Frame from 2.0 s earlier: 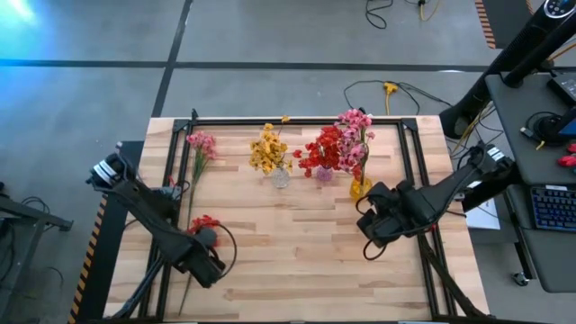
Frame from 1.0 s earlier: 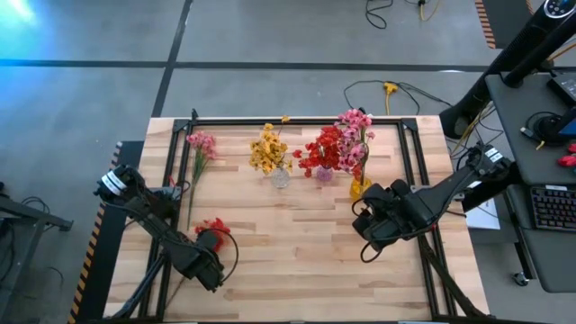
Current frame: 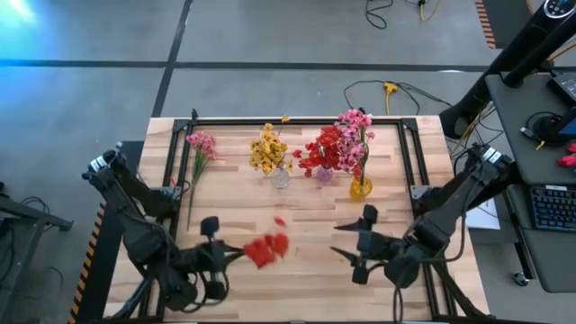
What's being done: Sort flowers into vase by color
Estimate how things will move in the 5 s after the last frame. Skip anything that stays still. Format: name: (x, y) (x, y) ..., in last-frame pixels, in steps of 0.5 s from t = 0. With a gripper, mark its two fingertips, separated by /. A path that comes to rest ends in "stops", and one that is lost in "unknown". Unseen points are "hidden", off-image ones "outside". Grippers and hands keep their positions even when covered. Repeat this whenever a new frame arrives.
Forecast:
red flower bunch: (258, 251) (282, 250) (287, 248) (287, 244) (288, 239) (290, 233) (299, 219) (309, 194) (313, 179) (316, 167) (316, 171)
small red petal: (280, 221) (310, 224) (310, 251) (303, 262) (291, 252) (278, 245) stops
robot's left gripper: (246, 252)/(246, 252) (278, 258)/(278, 258) (284, 238)/(284, 238) (284, 231)/(284, 231) (284, 232)/(284, 232) (283, 224)/(284, 238) (276, 222)/(278, 239) (255, 204)/(257, 221) (241, 186)/(245, 202) stops
robot's right gripper: (332, 245)/(335, 228) (324, 253)/(326, 234) (306, 247)/(310, 229) (284, 249)/(288, 227) (280, 238)/(282, 226) (281, 233)/(281, 232) (295, 216)/(295, 215) (305, 194)/(305, 193) (311, 179)/(311, 179) (313, 166)/(313, 166) (307, 170)/(307, 170)

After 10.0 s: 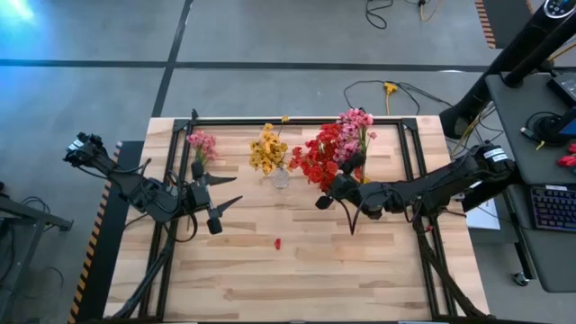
robot's right gripper: (314, 166)/(320, 158) (314, 165)/(323, 155) (314, 168)/(325, 154) (314, 171)/(326, 155) (314, 173)/(326, 157) (314, 176)/(326, 160) (315, 179)/(327, 163) (317, 181)/(328, 166) (319, 178)/(326, 169) (322, 174)/(324, 172) (322, 172)/(324, 171)

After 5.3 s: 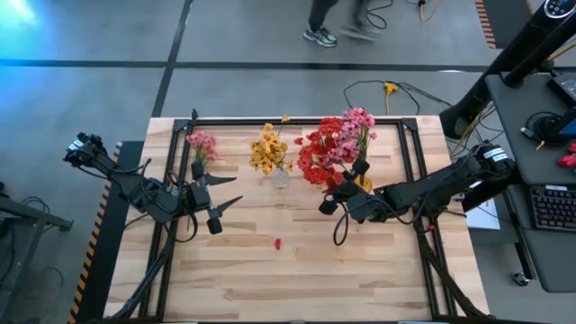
red flower bunch: (320, 167) (322, 165) (328, 160) (330, 154) (327, 150) stops
robot's left gripper: (237, 180)/(242, 196) (237, 180)/(242, 196) (237, 180)/(242, 196) (237, 180)/(242, 196) (237, 180)/(242, 196) (237, 180)/(242, 196) (237, 180)/(242, 196) (237, 180)/(242, 196) (238, 182)/(243, 198) (262, 204)/(265, 221) (283, 220)/(286, 237)
robot's right gripper: (322, 170)/(323, 169) (324, 169)/(325, 168) (327, 166)/(328, 164) (327, 163)/(328, 162) (327, 163)/(328, 162) (327, 162)/(328, 161) (327, 162)/(329, 160) (323, 166)/(332, 157) (325, 174)/(335, 162) (336, 188)/(343, 174) (349, 201)/(354, 187)

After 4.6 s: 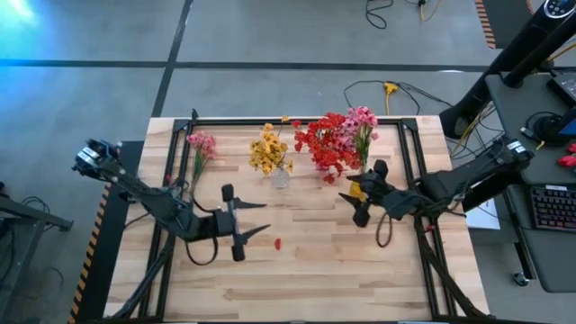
robot's left gripper: (266, 206)/(269, 224) (289, 224)/(293, 241) (315, 198)/(322, 211) (320, 170)/(327, 181) (321, 160)/(327, 170) (315, 185)/(321, 196) (277, 182)/(281, 195) (240, 166)/(244, 179) (211, 149)/(217, 161) (200, 144)/(206, 156) (195, 141)/(201, 153)
robot's right gripper: (338, 192)/(345, 177) (350, 202)/(355, 188) (352, 210)/(356, 197) (353, 210)/(356, 196) (353, 208)/(356, 194) (351, 202)/(356, 188) (331, 193)/(340, 180) (326, 180)/(336, 172) (325, 173)/(335, 165) (322, 167)/(333, 160) (318, 165)/(329, 158)

